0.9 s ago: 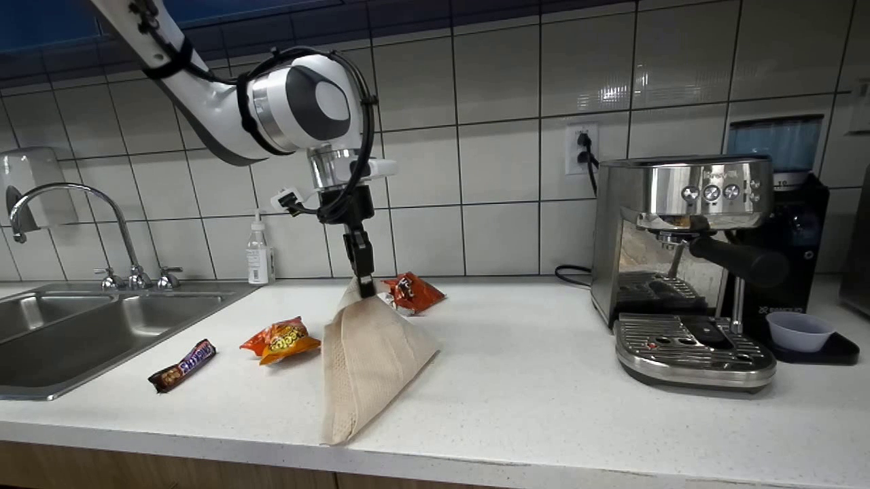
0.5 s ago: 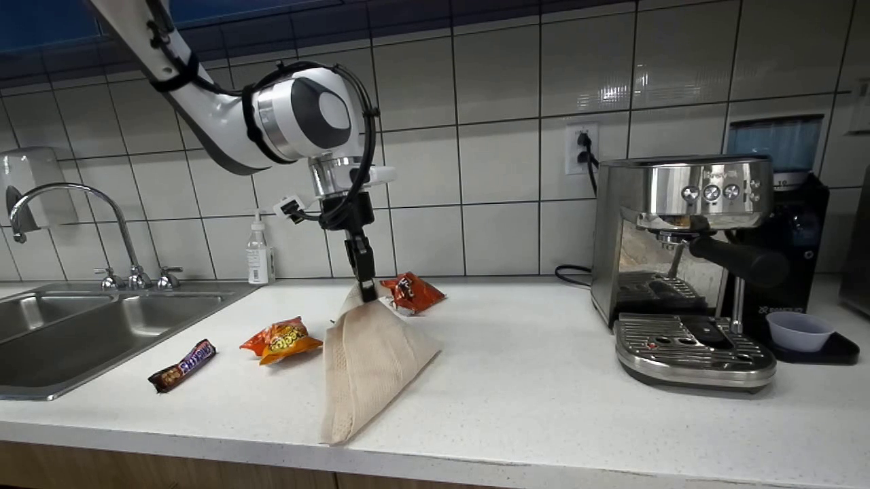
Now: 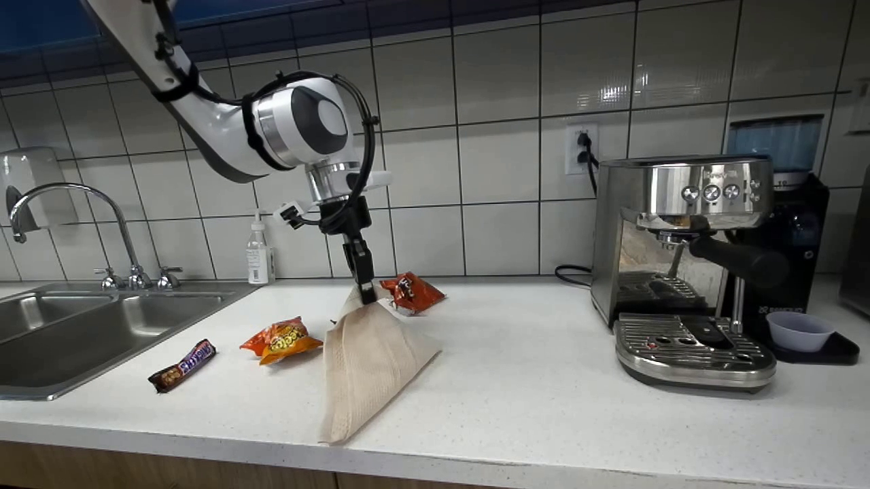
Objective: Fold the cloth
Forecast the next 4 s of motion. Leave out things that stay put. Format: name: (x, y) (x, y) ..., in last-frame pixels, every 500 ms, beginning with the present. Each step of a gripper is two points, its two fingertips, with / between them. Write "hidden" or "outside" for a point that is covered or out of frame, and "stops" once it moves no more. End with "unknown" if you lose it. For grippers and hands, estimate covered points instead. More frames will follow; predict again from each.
gripper: (369, 303)/(369, 303) (370, 305)/(368, 303) (373, 302)/(367, 296) (379, 298)/(370, 289) (387, 300)/(377, 290) (398, 295)/(381, 284) (408, 292)/(382, 278) (412, 298)/(375, 281) (398, 298)/(351, 279)

